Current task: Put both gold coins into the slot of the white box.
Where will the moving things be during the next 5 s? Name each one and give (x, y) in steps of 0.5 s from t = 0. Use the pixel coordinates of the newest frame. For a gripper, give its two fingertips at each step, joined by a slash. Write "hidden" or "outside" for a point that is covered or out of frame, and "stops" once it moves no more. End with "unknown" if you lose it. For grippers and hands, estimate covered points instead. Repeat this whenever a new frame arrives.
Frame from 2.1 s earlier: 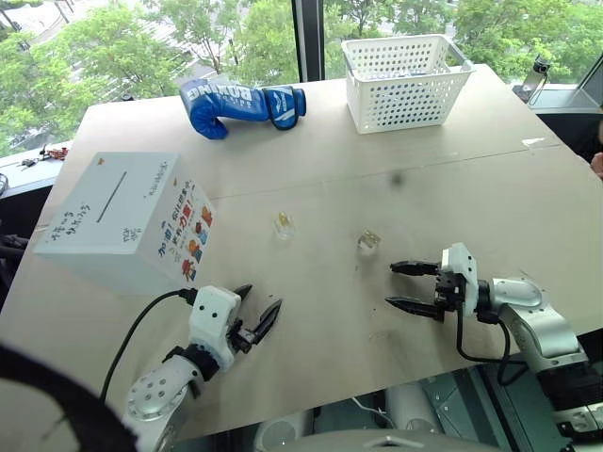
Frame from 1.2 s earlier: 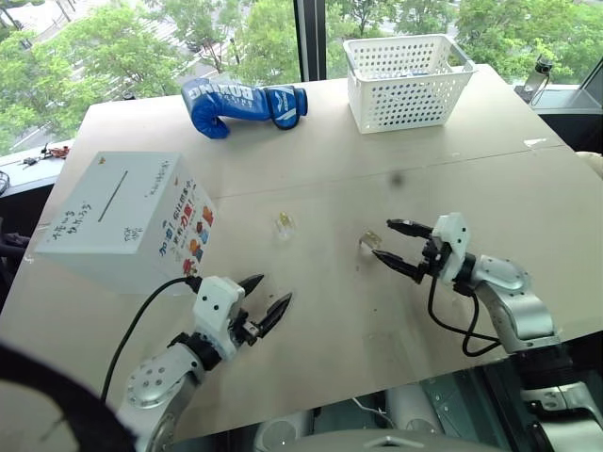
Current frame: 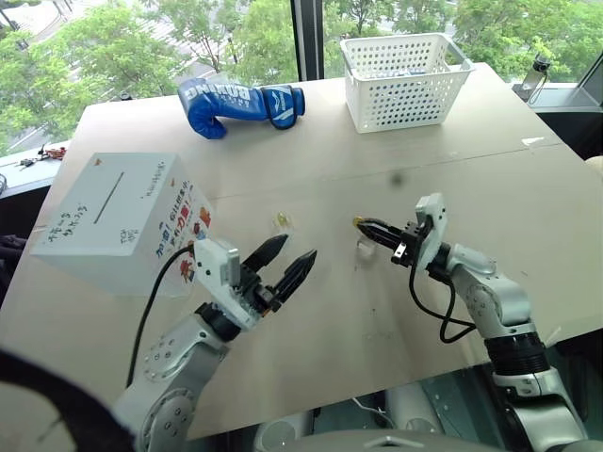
gold coin: (360, 222) (336, 214) (334, 217) (331, 222) (310, 207) (200, 151) (91, 169) (79, 202) (78, 202) hidden hidden
gold coin: (283, 219) (283, 219) (283, 219) (283, 219) (282, 219) (279, 219) (273, 221) stops
clear plastic coin stand: (284, 228) (284, 228) (284, 228) (284, 228) (283, 228) (280, 228) (275, 230) stops
left gripper: (288, 234)/(317, 250) (315, 202)/(329, 212) (325, 205)/(334, 214) (326, 209)/(329, 211) (308, 196)/(311, 198) (198, 137)/(202, 140) (91, 156)/(93, 158) (78, 189)/(80, 192) (77, 189)/(79, 191) (78, 192)/(83, 194) (84, 198)/(98, 199)
right gripper: (356, 224)/(358, 220) (333, 216)/(337, 213) (334, 220)/(337, 216) (328, 223)/(330, 216) (331, 223)/(326, 204) (331, 208)/(337, 174) (304, 208)/(313, 154) (296, 216)/(306, 160) (293, 213)/(305, 159) stops

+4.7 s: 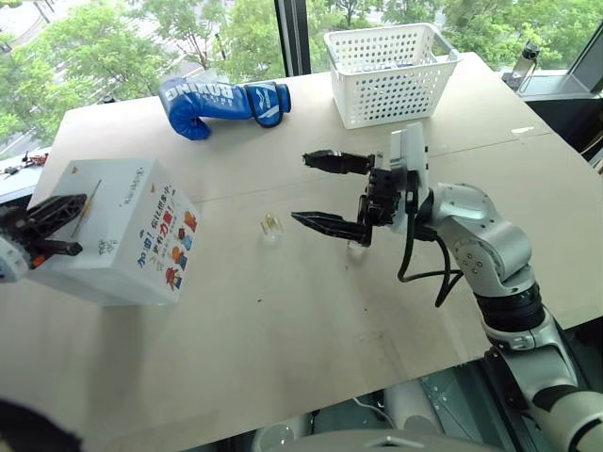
gold coin: (270, 220) (270, 220) (270, 220) (270, 220) (273, 216) (275, 213) (272, 211) (260, 210) (255, 215) (270, 223) (279, 228)
clear plastic coin stand: (271, 229) (271, 229) (271, 229) (272, 228) (275, 223) (277, 221) (275, 219) (263, 218) (257, 223) (272, 230) (281, 235)
left gripper: (79, 195)/(87, 196) (87, 200)/(106, 201) (118, 146)/(165, 169) (157, 225)/(205, 244) (172, 258)/(220, 274) (169, 257)/(218, 273) (167, 257)/(216, 272) (168, 258)/(217, 273) stops
right gripper: (291, 214)/(302, 158) (288, 216)/(300, 159) (267, 222)/(286, 176) (265, 232)/(290, 198) (263, 231)/(284, 207) (266, 226)/(282, 206) (269, 223)/(280, 206) (258, 223)/(267, 207) (252, 227)/(260, 211) (267, 234)/(275, 218) (272, 241)/(285, 219)

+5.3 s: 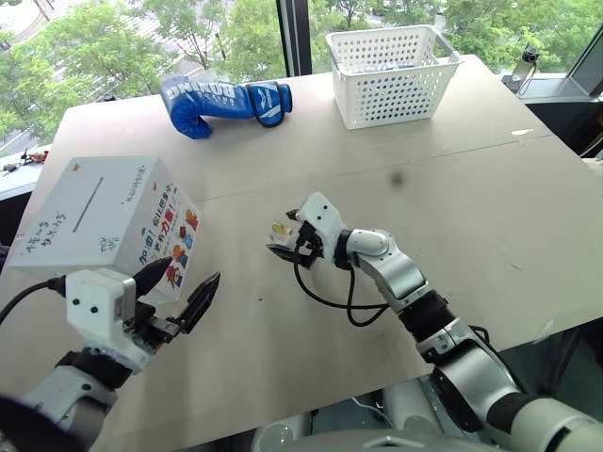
gold coin: (279, 229) (279, 229) (278, 226) (281, 212) (285, 179) (283, 152) (275, 144) (271, 144) (218, 101) hidden hidden
left gripper: (172, 257)/(220, 272) (171, 258)/(218, 273) (173, 259)/(220, 274) (181, 246)/(225, 257) (214, 198)/(234, 198) (249, 154)/(253, 151) (262, 140)/(266, 137) (265, 136)/(269, 134) (213, 90)/(216, 90) (118, 78)/(122, 79) (20, 107)/(23, 110)
right gripper: (266, 246)/(286, 213) (259, 234)/(273, 214) (267, 225)/(268, 221) (271, 207)/(273, 203) (279, 167)/(281, 163) (279, 137)/(282, 134) (271, 127)/(274, 124) (267, 127)/(269, 124) (276, 145)/(291, 139) (270, 181)/(293, 163) (250, 218)/(273, 186)

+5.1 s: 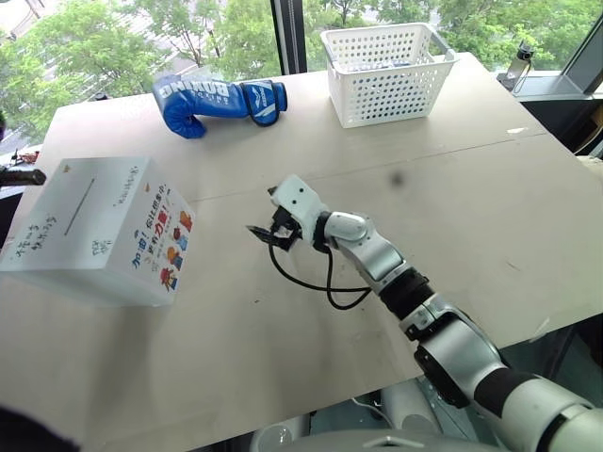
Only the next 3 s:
left gripper: (0, 113)/(3, 117) (56, 169)/(60, 172) (79, 195)/(83, 196) (86, 197)/(90, 198) (93, 200)/(97, 201) (160, 199)/(190, 214) (212, 198)/(260, 224)
right gripper: (246, 226)/(269, 190) (272, 225)/(286, 187) (286, 221)/(294, 179) (284, 211)/(292, 165) (283, 201)/(289, 152) (308, 218)/(316, 174) (328, 232)/(336, 190)

